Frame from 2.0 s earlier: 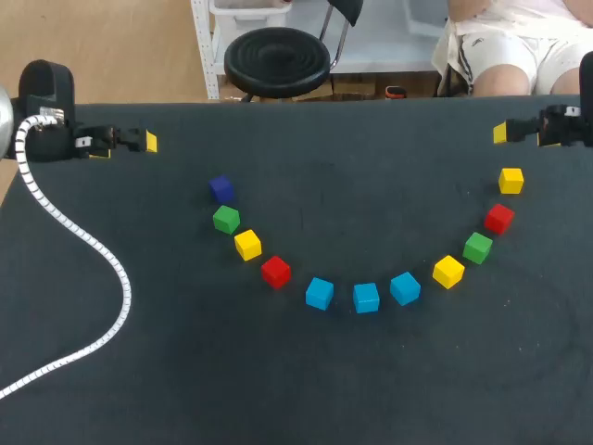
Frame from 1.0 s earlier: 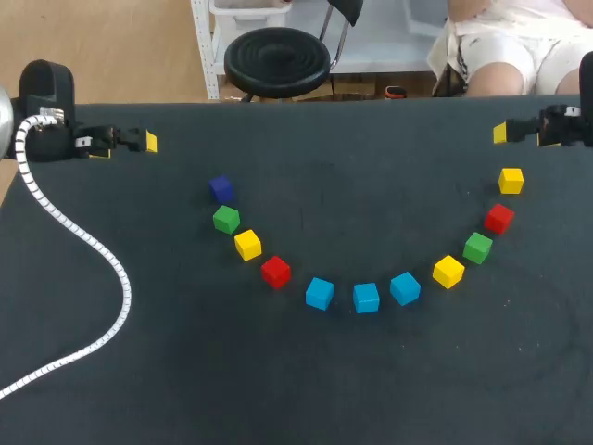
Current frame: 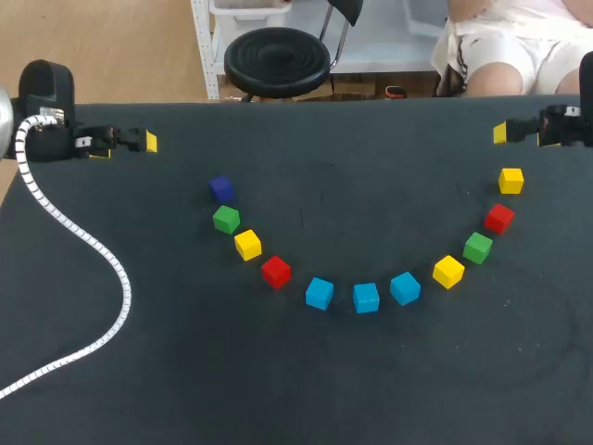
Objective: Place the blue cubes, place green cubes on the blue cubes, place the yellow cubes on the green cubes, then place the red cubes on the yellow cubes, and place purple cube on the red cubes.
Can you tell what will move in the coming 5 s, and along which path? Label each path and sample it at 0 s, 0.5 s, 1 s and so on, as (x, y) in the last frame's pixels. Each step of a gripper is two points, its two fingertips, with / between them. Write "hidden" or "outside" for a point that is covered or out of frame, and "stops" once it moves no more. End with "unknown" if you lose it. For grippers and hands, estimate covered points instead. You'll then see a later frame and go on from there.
robot's left gripper: (109, 152)/(152, 147) (111, 146)/(154, 144) (124, 137)/(161, 155) (121, 152)/(152, 189) (125, 170)/(155, 210) (170, 166)/(193, 219) (174, 168)/(193, 218) (174, 167)/(193, 216) (205, 191)/(216, 254) (239, 251)/(245, 327) (291, 268)/(294, 345)

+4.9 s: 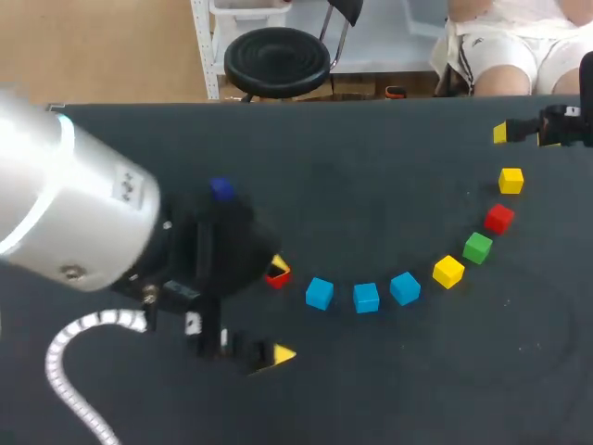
robot's left gripper: (277, 275)/(281, 352) (316, 242)/(322, 314) (300, 199)/(301, 262) (280, 180)/(281, 239) (275, 178)/(280, 232) (275, 178)/(280, 232) (282, 159)/(286, 212) (292, 151)/(292, 198) (262, 151)/(266, 195) (278, 157)/(278, 201) (265, 150)/(268, 191)

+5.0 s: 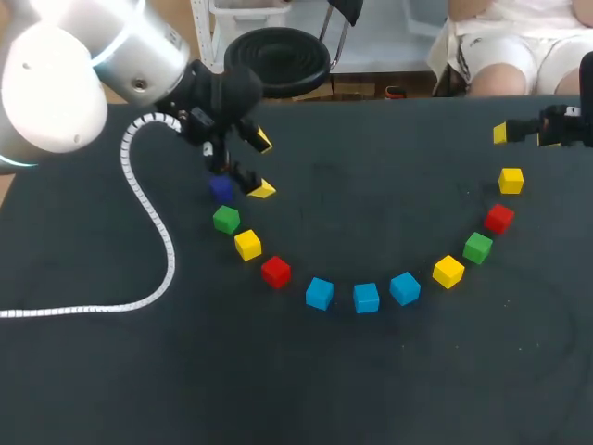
robot's left gripper: (265, 150)/(268, 191) (257, 144)/(260, 185) (254, 146)/(257, 186) (261, 143)/(263, 181) stops
robot's right gripper: (498, 139)/(540, 142) (498, 139)/(540, 142) (498, 139)/(540, 142) (498, 139)/(540, 142) (484, 131)/(525, 129) (419, 161)/(450, 140) (386, 181)/(400, 150) (374, 185)/(379, 163) (377, 188)/(376, 170) (356, 242)/(348, 218) (372, 299)/(361, 268)

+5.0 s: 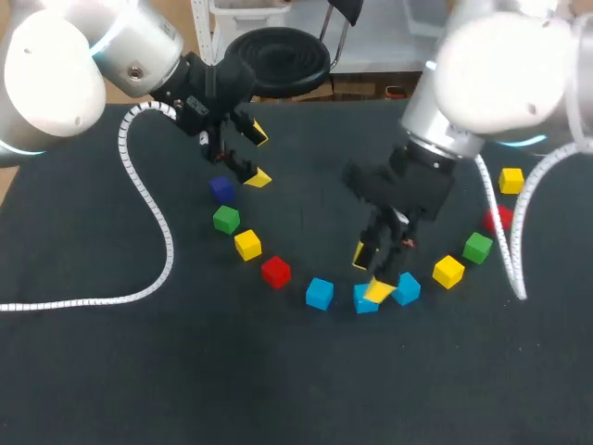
robot's right gripper: (372, 299)/(361, 268) (395, 318)/(380, 278) (403, 322)/(386, 278) (397, 317)/(376, 278) (397, 314)/(375, 277) (406, 312)/(382, 272) (404, 323)/(383, 277) (406, 327)/(385, 281) (396, 314)/(373, 271) (384, 315)/(364, 272) (385, 321)/(367, 277)

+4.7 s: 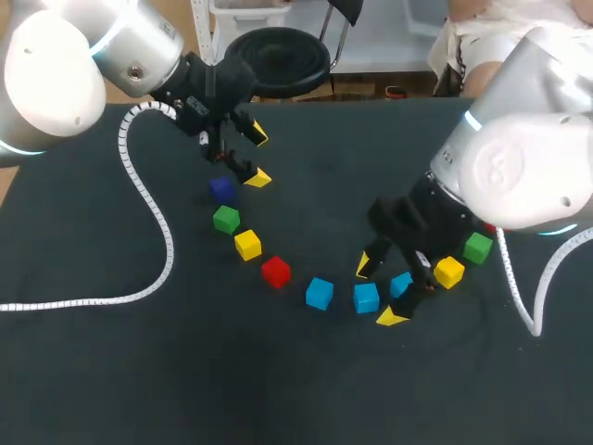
light blue cube: (366, 298) (366, 298) (366, 298) (367, 296) (374, 288) (380, 281) (387, 276) (386, 274) (385, 270) (375, 249) (358, 239)
robot's right gripper: (382, 321)/(363, 277) (385, 321)/(366, 277) (379, 317)/(360, 275) (375, 314)/(359, 279) (367, 305)/(361, 290) (385, 287)/(380, 273) (388, 283)/(386, 269) (388, 281)/(385, 267) (389, 280)/(386, 266) (378, 253)/(374, 239) (356, 243)/(352, 230)

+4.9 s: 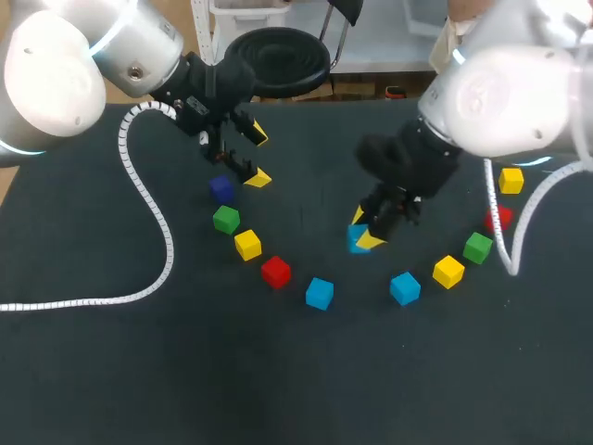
light blue cube: (359, 239) (352, 240) (344, 241) (342, 235) (339, 230) (337, 226) (335, 223) stops
robot's right gripper: (362, 245)/(357, 231) (341, 240)/(339, 227) (345, 246)/(343, 233) (349, 238)/(347, 225) (345, 230)/(342, 217) (338, 231)/(336, 219) (334, 227)/(332, 215) stops

